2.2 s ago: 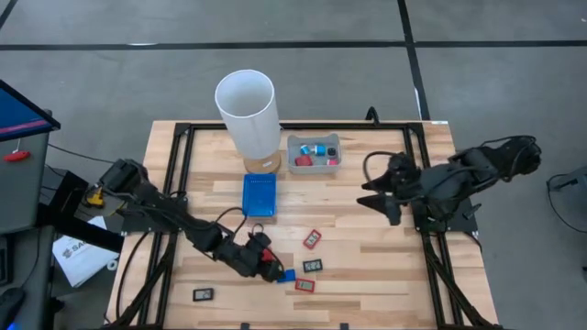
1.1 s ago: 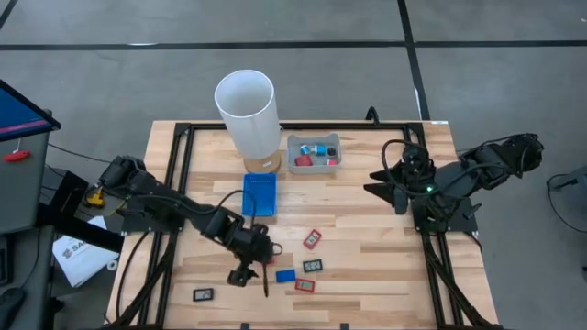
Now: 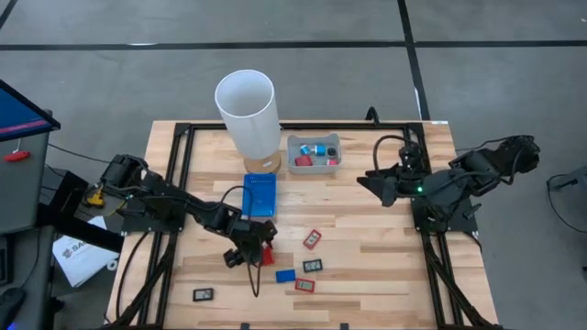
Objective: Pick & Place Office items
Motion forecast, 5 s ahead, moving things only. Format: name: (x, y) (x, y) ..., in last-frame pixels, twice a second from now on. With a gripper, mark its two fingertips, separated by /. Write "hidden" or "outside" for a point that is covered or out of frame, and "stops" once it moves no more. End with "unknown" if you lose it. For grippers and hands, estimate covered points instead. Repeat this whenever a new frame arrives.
red box: (266, 255) (266, 252) (267, 244) (273, 225) (276, 223) (283, 231) (281, 242) (280, 244) (284, 240) (305, 208) (326, 176)
robot's left gripper: (271, 250)/(255, 262) (273, 252)/(258, 263) (270, 240)/(262, 249) (275, 218)/(272, 230) (280, 219)/(274, 227) (286, 227)/(280, 234) (285, 239)/(277, 247) (285, 240)/(277, 247) (284, 242)/(275, 249) (257, 293)/(248, 304) (244, 280)/(243, 286)
robot's right gripper: (357, 179)/(365, 174) (354, 181)/(362, 176) (354, 181)/(362, 176) (348, 187)/(354, 174) (325, 236)/(322, 211) (306, 244)/(300, 220) (292, 251)/(283, 228) (281, 258)/(270, 236) (283, 256)/(277, 247) (308, 246)/(302, 238) (329, 188)/(332, 180)

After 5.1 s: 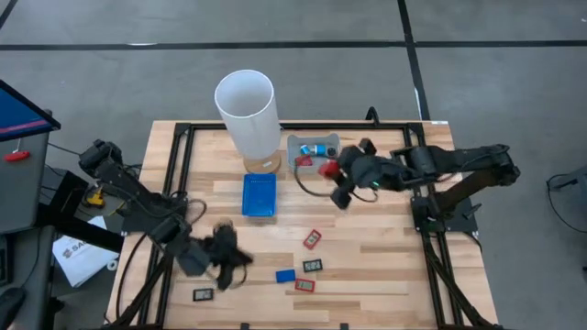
red box: (330, 170) hidden (320, 148) (320, 150) (320, 155) (320, 160) stops
robot's left gripper: (254, 260)/(254, 263) (233, 202)/(233, 202) (223, 209)/(223, 209) (224, 211)/(224, 211) (224, 213)/(224, 213) (223, 212)/(223, 212) (222, 220)/(222, 227) (199, 263)/(198, 277) (199, 283)/(196, 300) (205, 286)/(203, 303) (209, 287)/(208, 303)
robot's right gripper: (326, 173)/(330, 167) (311, 156)/(315, 152) (316, 143)/(321, 141) (316, 145)/(322, 144) (313, 147)/(326, 142) (327, 143)/(337, 136) (343, 187)/(350, 176) (351, 211)/(356, 203) stops

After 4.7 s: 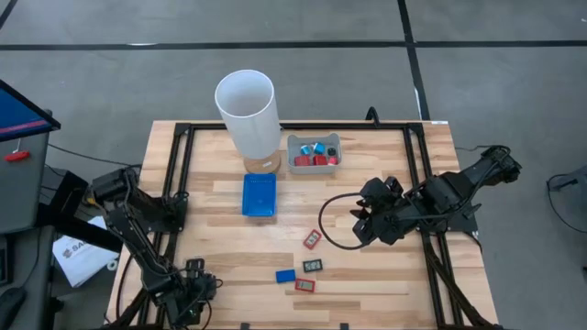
robot's left gripper: (207, 287)/(205, 304) (210, 284)/(209, 300) (209, 286)/(209, 297) (233, 268)/(233, 278) (268, 198)/(271, 207) (265, 191)/(270, 198) (266, 192)/(270, 201) (277, 223)/(277, 234) (258, 266)/(256, 282) (274, 267)/(274, 285) (280, 267)/(281, 285)
robot's right gripper: (351, 211)/(356, 204) (352, 211)/(358, 203) (352, 211)/(358, 203) (352, 211)/(358, 203) (352, 209)/(357, 201) (353, 210)/(358, 203) (354, 209)/(360, 202) (354, 209)/(360, 202) (355, 213)/(361, 206) (359, 222)/(364, 214) (366, 227)/(370, 218)

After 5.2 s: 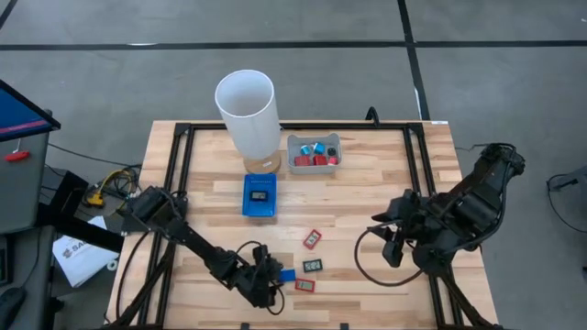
blue digital thermometer: (285, 276) (295, 247) (258, 198) (257, 198) (258, 207) (262, 209) stops
robot's left gripper: (280, 267)/(282, 283) (289, 245)/(292, 254) (254, 199)/(258, 207) (250, 199)/(254, 205) (254, 194)/(259, 202) (261, 234)/(260, 245) (280, 264)/(274, 281) (296, 275)/(290, 291) (300, 277)/(296, 293) stops
robot's right gripper: (368, 228)/(372, 219) (367, 226)/(371, 217) (363, 214)/(368, 206) (359, 203)/(365, 196) (357, 197)/(364, 191) (358, 209)/(365, 203) (368, 232)/(374, 224) (377, 249)/(381, 241) (381, 257)/(385, 249) stops

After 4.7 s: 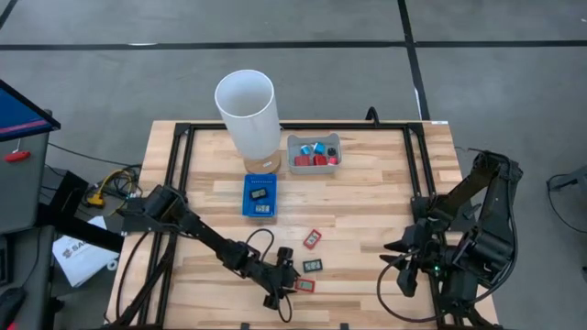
red digital thermometer: (305, 285) (305, 286) (307, 257) (274, 215) (261, 199) stops
black digital thermometer: (313, 266) (313, 266) (313, 265) (313, 265) (313, 265) (313, 265) (313, 265) (313, 265) (313, 265) (311, 266) (300, 272)
robot's left gripper: (299, 277)/(295, 291) (300, 279)/(297, 291) (300, 255)/(302, 265) (258, 212)/(265, 216) (245, 203)/(253, 206) (247, 197)/(257, 205) (254, 205)/(256, 219) (254, 211)/(254, 227) stops
robot's right gripper: (380, 256)/(384, 247) (381, 257)/(384, 248) (380, 255)/(384, 247) (374, 239)/(378, 231) (363, 222)/(369, 216) (355, 215)/(361, 209) (344, 236)/(349, 229) (313, 258)/(315, 250) (312, 270)/(316, 254) (312, 273)/(315, 256) (315, 274)/(319, 257)

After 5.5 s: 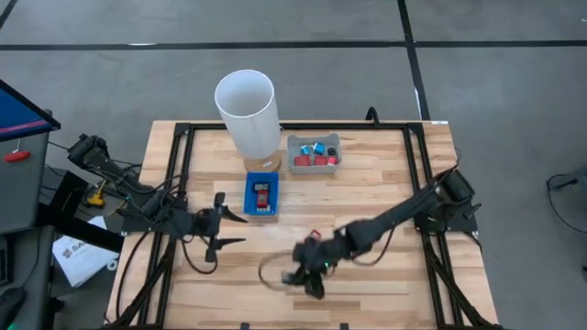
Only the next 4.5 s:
black digital thermometer: (290, 279) (276, 247) (266, 229) (262, 225) (257, 216) (256, 205) (256, 205) (261, 191) stops
robot's left gripper: (248, 222)/(247, 238) (254, 219)/(251, 238) (261, 225)/(257, 243) (267, 218)/(266, 231) (261, 211)/(261, 216) (248, 202)/(248, 206) (250, 198)/(251, 204) (254, 197)/(256, 209) (245, 208)/(244, 227) (239, 204)/(239, 223)
robot's right gripper: (296, 284)/(296, 276) (282, 252)/(283, 245) (270, 235)/(271, 228) (268, 231)/(269, 225) (260, 220)/(261, 213) (263, 222)/(264, 214) (286, 236)/(289, 227) (316, 252)/(319, 239) (313, 241)/(312, 226) (314, 251)/(310, 237)

